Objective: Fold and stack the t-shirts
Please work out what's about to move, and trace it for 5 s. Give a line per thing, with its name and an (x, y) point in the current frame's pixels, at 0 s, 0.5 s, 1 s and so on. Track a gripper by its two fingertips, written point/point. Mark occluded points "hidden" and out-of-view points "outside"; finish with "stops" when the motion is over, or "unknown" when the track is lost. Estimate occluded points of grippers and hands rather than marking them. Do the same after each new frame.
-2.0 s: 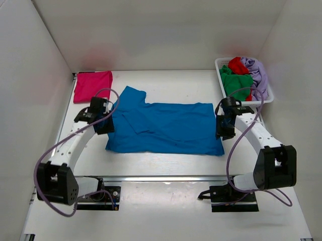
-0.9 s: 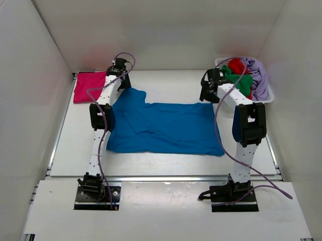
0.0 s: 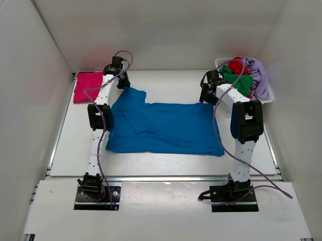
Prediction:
blue t-shirt: (162, 126) (162, 126) (162, 126) (162, 126) (162, 126) (162, 126) (162, 125) (164, 127) (165, 132) stops
robot's left gripper: (125, 88)/(128, 88) (122, 92)/(130, 90) (125, 92)/(131, 90) (129, 92)/(129, 92) (129, 93)/(129, 93) (127, 94)/(127, 94) (120, 84)/(120, 84) (124, 102)/(124, 102) (111, 121)/(111, 121) (113, 127)/(113, 127) (112, 127)/(112, 127)
robot's right gripper: (203, 103)/(212, 104) (203, 105)/(211, 107) (204, 105)/(212, 107) (205, 102)/(214, 105) (206, 101)/(214, 104) (209, 104)/(210, 105) (212, 103)/(214, 103) (213, 105)/(214, 105) (215, 113)/(216, 113) (216, 121)/(217, 121) (216, 124)/(217, 124)

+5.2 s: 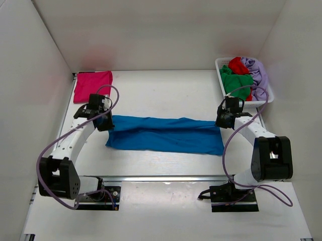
blue t-shirt: (166, 135) (166, 136) (166, 137) (166, 137) (166, 137) (166, 137) (166, 137) (164, 135) (162, 132) (156, 132) (155, 132)
robot's left gripper: (113, 129)/(113, 129) (113, 140)/(113, 140) (107, 141)/(115, 140) (118, 145)/(123, 144) (119, 145)/(123, 144) (118, 142)/(123, 140) (118, 140)/(122, 139) (127, 112)/(130, 111) (139, 92)/(141, 92) (143, 91)/(146, 90) (138, 72)/(143, 71)
robot's right gripper: (216, 124)/(217, 124) (216, 124)/(217, 124) (214, 124)/(224, 126) (206, 124)/(211, 125) (212, 137)/(214, 137) (209, 126)/(212, 126) (204, 137)/(207, 137) (198, 150)/(201, 151) (177, 158)/(180, 158) (159, 160)/(162, 160) (161, 138)/(169, 135)

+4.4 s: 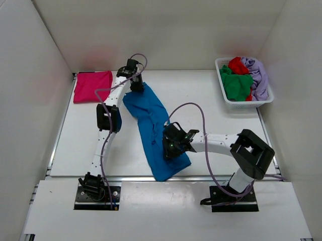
blue t-shirt: (156, 132) (155, 132) (155, 132) (155, 132) (155, 132) (154, 132) (155, 131) (157, 130) (161, 126) stops
robot's left gripper: (140, 92)/(143, 91) (146, 83)/(150, 82) (110, 61)/(116, 59) (97, 74)/(105, 72) (102, 109)/(109, 107) (107, 114)/(114, 112) (107, 114)/(114, 112) (108, 115)/(115, 114) (113, 127)/(120, 125) (122, 145)/(129, 144) (131, 160)/(138, 160)
robot's right gripper: (164, 158)/(167, 158) (158, 154)/(166, 151) (161, 86)/(163, 85) (156, 95)/(157, 94) (161, 94)/(162, 94) (157, 88)/(158, 88) (152, 96)/(152, 96) (159, 93)/(160, 93) (169, 90)/(170, 90) (175, 82)/(185, 81) (187, 154)/(195, 153)

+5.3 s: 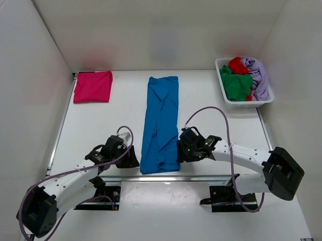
blue t-shirt: (162, 126) (162, 126) (161, 128) (161, 126) (162, 121) (162, 117) (161, 116) stops
robot's left gripper: (132, 165)/(139, 165) (141, 164)/(147, 164) (143, 167)/(143, 167) (143, 174)/(143, 174) (147, 148)/(147, 148) (145, 133)/(145, 133) (146, 124)/(146, 124) (146, 121)/(146, 121) (146, 119)/(148, 118) (140, 116)/(143, 113) (141, 123)/(146, 121)
robot's right gripper: (178, 161)/(186, 160) (175, 165)/(181, 165) (177, 170)/(178, 170) (181, 174)/(182, 174) (180, 148)/(181, 148) (181, 132)/(182, 132) (179, 123)/(179, 123) (178, 119)/(179, 119) (177, 115)/(179, 114) (174, 107)/(182, 107) (179, 125)/(188, 125)

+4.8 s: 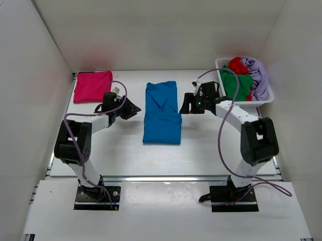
blue t-shirt: (162, 114) (162, 114) (162, 114) (162, 114) (161, 117) (160, 135) (161, 133) (161, 129) (162, 126) (162, 125) (162, 123)
robot's left gripper: (137, 113)/(141, 110) (140, 142)/(145, 141) (139, 142)/(146, 140) (145, 139)/(149, 137) (146, 143)/(146, 143) (143, 163)/(143, 163) (140, 152)/(140, 152) (140, 135)/(140, 135) (143, 125)/(143, 125) (144, 122)/(144, 122) (144, 117)/(145, 116)
robot's right gripper: (180, 112)/(189, 112) (175, 137)/(185, 137) (174, 141)/(183, 141) (172, 141)/(178, 141) (177, 144)/(178, 144) (179, 165)/(181, 165) (181, 154)/(182, 153) (180, 136)/(181, 136) (180, 126)/(182, 126) (179, 123)/(181, 123) (177, 109)/(180, 110)

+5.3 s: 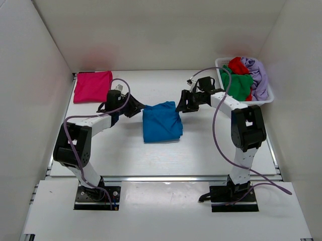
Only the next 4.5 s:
blue t-shirt: (163, 123) (163, 123) (163, 123) (162, 123) (160, 122) (157, 127) (156, 134) (156, 130) (157, 126) (157, 124)
robot's left gripper: (140, 110)/(145, 106) (141, 113)/(146, 110) (147, 113)/(147, 112) (146, 119)/(146, 119) (146, 118)/(146, 118) (140, 129)/(140, 129) (137, 137)/(137, 137) (137, 124)/(137, 124) (139, 114)/(139, 114) (139, 111)/(141, 109)
robot's right gripper: (175, 111)/(182, 112) (177, 111)/(184, 109) (174, 113)/(176, 112) (175, 116)/(175, 116) (173, 120)/(174, 120) (174, 132)/(174, 131) (174, 138)/(174, 137) (171, 120)/(172, 119) (168, 107)/(169, 107) (165, 104)/(167, 103)

